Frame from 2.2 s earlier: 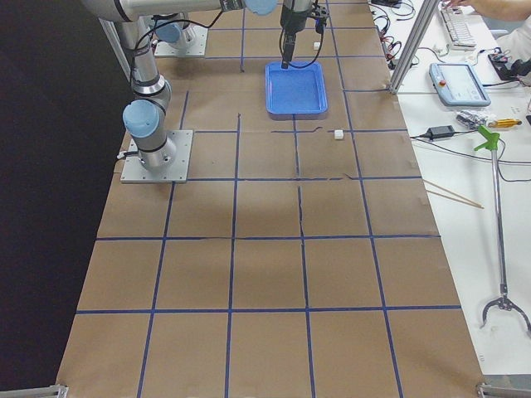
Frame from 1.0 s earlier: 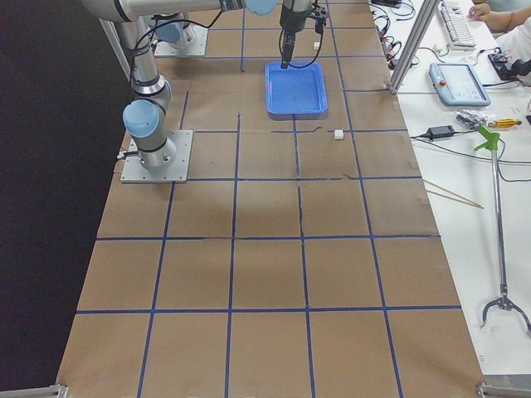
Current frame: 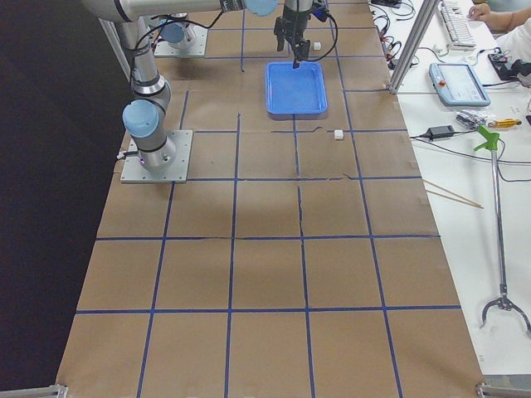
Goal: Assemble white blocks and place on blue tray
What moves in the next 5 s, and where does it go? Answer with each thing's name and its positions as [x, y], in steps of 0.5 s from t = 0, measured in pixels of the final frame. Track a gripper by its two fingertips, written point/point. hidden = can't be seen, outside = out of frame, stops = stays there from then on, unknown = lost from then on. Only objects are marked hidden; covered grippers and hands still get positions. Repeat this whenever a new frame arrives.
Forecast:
white block: [317, 46] hidden hidden hidden hidden hidden [317, 45] [312, 60] [305, 72] [295, 82] [293, 84]
robot's left gripper: [303, 7]/[306, 18] [305, 24]/[308, 35] [308, 34]/[310, 44] [313, 38]/[315, 48] [314, 43]/[315, 48] [315, 42]/[316, 46] [317, 41]/[315, 45] [316, 56]/[310, 59] [303, 75]/[296, 76] [297, 81]/[290, 82] [295, 81]/[288, 81]
robot's right gripper: [281, 52]/[295, 68] [290, 68]/[314, 77] [310, 84]/[336, 88] [341, 92]/[366, 93] [335, 105]/[358, 105] [324, 123]/[346, 124] [326, 129]/[347, 128] [326, 134]/[346, 131] [327, 131]/[346, 129] [331, 129]/[342, 128] [332, 129]/[344, 128]

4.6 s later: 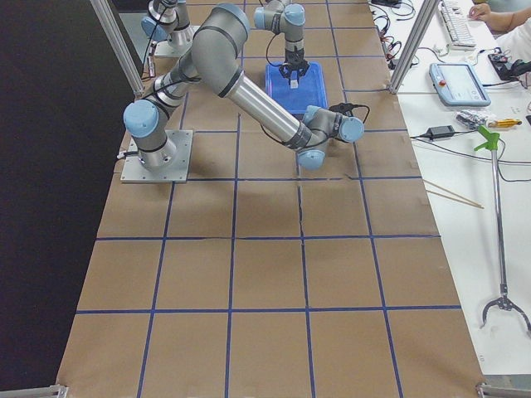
robot's left gripper: [296, 81]/[289, 82] [295, 81]/[288, 82] [296, 81]/[289, 82] [295, 82]/[288, 83] [297, 82]/[287, 83] [306, 73]/[288, 76] [315, 47]/[296, 51] [314, 14]/[298, 24] [304, 0]/[298, 13] outside/[296, 3] outside
robot's right gripper: [331, 129]/[342, 128] [332, 130]/[345, 128] [332, 131]/[344, 129] [334, 130]/[343, 130] [337, 130]/[345, 129] [337, 125]/[346, 125] [333, 116]/[341, 117] [321, 98]/[329, 98] [306, 88]/[313, 87] [293, 85]/[301, 84] [288, 85]/[295, 85]

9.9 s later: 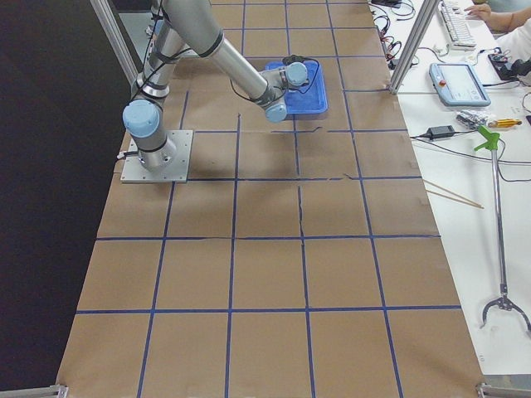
robot's right gripper: [288, 85]/[295, 85] [288, 85]/[295, 84] [287, 85]/[295, 84] [287, 85]/[294, 84] [287, 85]/[294, 84] [286, 84]/[294, 84] [287, 84]/[294, 83] [287, 84]/[294, 83] [287, 84]/[294, 83] [284, 82]/[297, 81] [288, 79]/[306, 80]

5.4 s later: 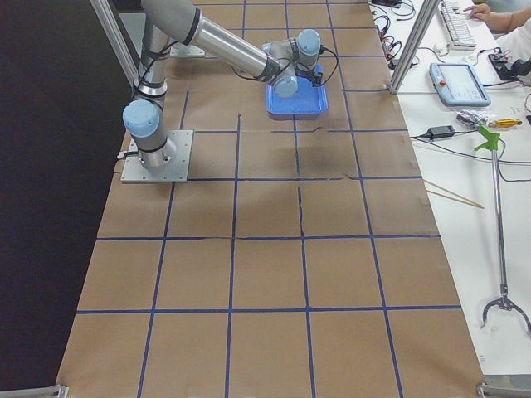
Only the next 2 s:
robot's right gripper: [294, 78]/[312, 85] [301, 78]/[315, 92] [298, 78]/[305, 95] [292, 70]/[293, 88] [285, 58]/[284, 74]

